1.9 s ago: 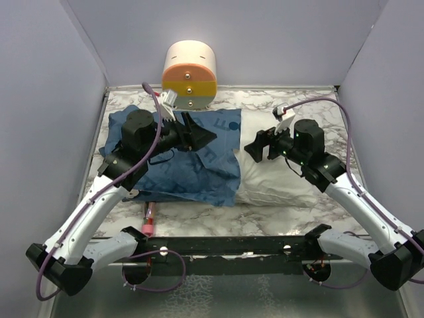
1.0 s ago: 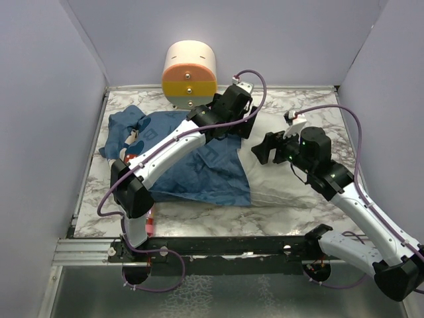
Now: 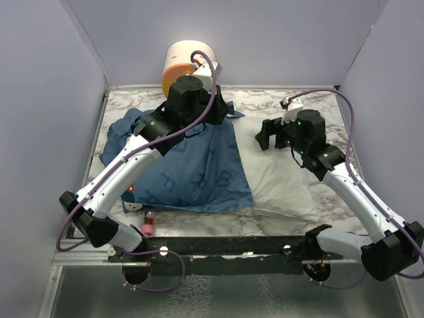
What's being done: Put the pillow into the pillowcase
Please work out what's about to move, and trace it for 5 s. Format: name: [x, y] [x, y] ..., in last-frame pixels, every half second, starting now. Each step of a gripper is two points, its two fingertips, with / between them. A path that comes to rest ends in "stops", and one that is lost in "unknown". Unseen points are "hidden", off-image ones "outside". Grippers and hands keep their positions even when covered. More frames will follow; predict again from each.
white pillow: [225, 167] [227, 159] [228, 154] [227, 156] [227, 158] [227, 159] [227, 159] [227, 159] [227, 159] [228, 146] [229, 92]
blue patterned pillowcase: [182, 162] [185, 152] [187, 145] [185, 144] [184, 144] [185, 145] [185, 146] [185, 146] [184, 146] [186, 137] [181, 92]
robot's left gripper: [231, 109]/[231, 109] [247, 105]/[247, 105] [265, 82]/[265, 82] [242, 151]/[242, 151] [240, 151]/[240, 151] [237, 153]/[237, 153] [221, 113]/[234, 117] [244, 113]/[259, 122] [249, 117]/[250, 117] [254, 78]/[254, 78] [248, 62]/[248, 62]
robot's right gripper: [257, 136]/[278, 129] [252, 138]/[253, 138] [253, 113]/[254, 113] [252, 152]/[256, 150] [261, 123]/[280, 113] [263, 139]/[266, 138] [264, 144]/[265, 143] [263, 146]/[264, 145] [263, 146]/[264, 145] [258, 131]/[259, 131] [257, 103]/[258, 102]

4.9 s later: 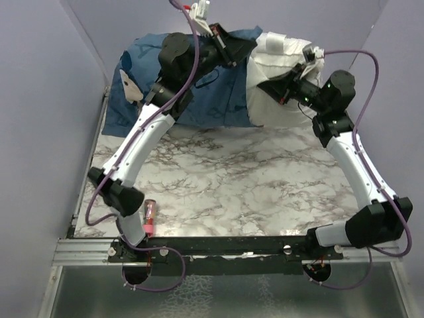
white pillow: [229, 83] [229, 134] [230, 148] [232, 160] [231, 169] [222, 180] [222, 180] [221, 171] [233, 174] [240, 176] [239, 174]
blue patterned pillowcase: [180, 83] [185, 131] [185, 146] [178, 158] [171, 164] [162, 169] [162, 169] [163, 164] [173, 154] [179, 150] [179, 150]
robot's left gripper: [255, 41]/[255, 41] [225, 147]/[235, 147] [198, 88]/[212, 91] [202, 131]/[216, 133] [196, 147]/[209, 149] [188, 141]/[200, 143] [192, 146]/[194, 147] [203, 131]/[203, 131] [223, 123]/[223, 123] [220, 137]/[220, 137] [222, 135]/[222, 135]
robot's right gripper: [257, 84]/[258, 84] [257, 171]/[257, 170] [262, 181]/[262, 180] [267, 178]/[268, 173] [247, 147]/[256, 141] [234, 163]/[235, 162] [231, 162]/[232, 162] [225, 152]/[225, 152] [221, 129]/[225, 125] [232, 154]/[244, 143] [233, 152]/[234, 151]

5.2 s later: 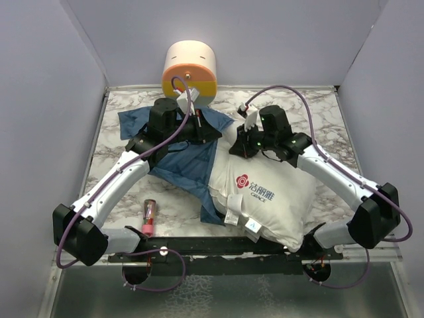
white pillow: [238, 174] [229, 159] [228, 165] [224, 166] [215, 176] [213, 182] [212, 166] [228, 130] [225, 133] stops
blue patterned pillowcase: [179, 150] [168, 148] [163, 157] [163, 160] [158, 167] [154, 170] [154, 156] [180, 108] [176, 114] [175, 115] [175, 118]
robot's left gripper: [222, 134]/[222, 134] [215, 138]/[215, 138] [202, 151]/[214, 154] [196, 120]/[209, 122] [191, 115]/[205, 116] [188, 128]/[197, 130] [207, 103]/[207, 103] [216, 118]/[216, 118] [215, 136]/[215, 136] [213, 138]/[213, 138] [217, 128]/[217, 128]
robot's right gripper: [230, 151]/[231, 150] [213, 136]/[214, 136] [226, 141]/[238, 121] [234, 127]/[246, 121] [222, 153]/[223, 152] [222, 151]/[223, 150] [219, 131]/[219, 130] [226, 130]/[226, 129] [223, 152]/[228, 145] [222, 116]/[234, 106] [224, 123]/[224, 122]

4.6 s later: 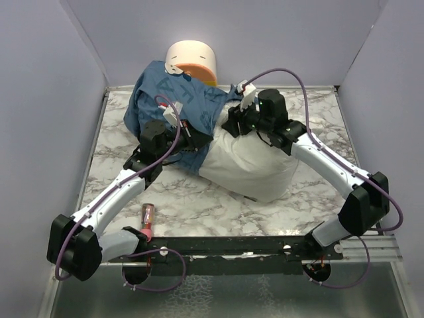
white pillow: [224, 134] [224, 136] [225, 138] [224, 139] [219, 138] [218, 136] [221, 127] [210, 151] [209, 153] stops
blue patterned pillowcase: [175, 115] [175, 119] [175, 123] [175, 125] [172, 125] [170, 127] [173, 115] [170, 135] [168, 140] stops
robot's left gripper: [213, 137]/[213, 137] [219, 128]/[219, 128] [219, 144]/[219, 144] [217, 144]/[217, 144] [227, 132]/[227, 132] [226, 113]/[226, 113] [219, 100]/[219, 100] [187, 138]/[199, 142] [207, 108]/[225, 115] [231, 112]/[242, 117] [235, 121]/[243, 125]
robot's right gripper: [222, 126]/[231, 120] [219, 121]/[220, 120] [225, 122]/[236, 110] [245, 142]/[260, 129] [234, 130]/[235, 129] [231, 112]/[232, 111] [235, 90]/[236, 89] [235, 164]/[236, 162] [235, 167]/[236, 165] stops

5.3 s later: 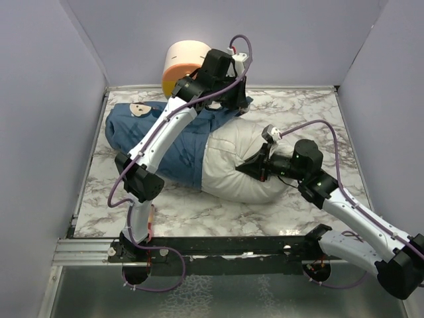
white pillow: [208, 152] [203, 126] [212, 143] [213, 147] [213, 147] [213, 147] [214, 150] [215, 155] [214, 155] [213, 155] [213, 160]
blue patterned pillowcase: [167, 140] [160, 119] [167, 139] [171, 144] [171, 144] [171, 144] [177, 149] [177, 156] stops
robot's left gripper: [246, 104]/[246, 105] [244, 73]/[244, 72] [218, 150]/[218, 150] [206, 155]/[216, 155] [217, 121]/[235, 121] [219, 126]/[229, 128] [238, 117]/[238, 117] [241, 154]/[241, 154] [221, 146]/[232, 149] [212, 89]/[229, 89] [222, 111]/[240, 113]
robot's right gripper: [236, 167]/[237, 166] [230, 121]/[231, 119] [235, 177]/[238, 171] [240, 136]/[259, 121] [248, 139]/[267, 133] [250, 142]/[269, 138] [247, 149]/[251, 148] [241, 156]/[242, 156] [250, 130]/[262, 122] [252, 117]/[265, 116] [255, 134]/[260, 133]

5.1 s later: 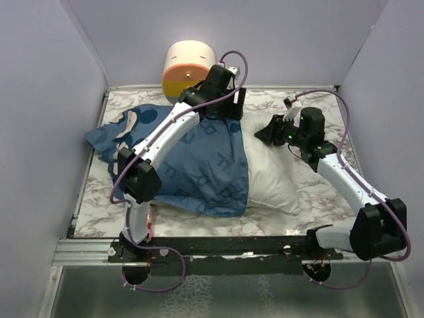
white pillow: [213, 160] [214, 156] [215, 151] [216, 148] [218, 152] [218, 152] [216, 153] [214, 155] [218, 147] [232, 126] [207, 145]
blue patterned pillowcase: [179, 159] [182, 151] [185, 142] [188, 136] [188, 138] [186, 138] [183, 140] [180, 144] [182, 141] [192, 127] [180, 136]
robot's left gripper: [223, 111]/[241, 115] [235, 108]/[235, 108] [255, 98]/[255, 98] [247, 131]/[247, 131] [238, 149]/[238, 149] [236, 148]/[236, 148] [243, 127]/[243, 127] [232, 142]/[232, 142] [235, 141]/[235, 141] [249, 81]/[249, 81] [207, 156]/[218, 156]
robot's right gripper: [255, 135]/[260, 134] [255, 139]/[259, 138] [250, 128]/[250, 128] [246, 143]/[252, 139] [265, 121]/[284, 114] [261, 150]/[274, 146] [243, 142]/[251, 137] [255, 134]/[269, 121] [247, 155]/[254, 147] [243, 85]/[244, 84] [241, 168]/[241, 167]

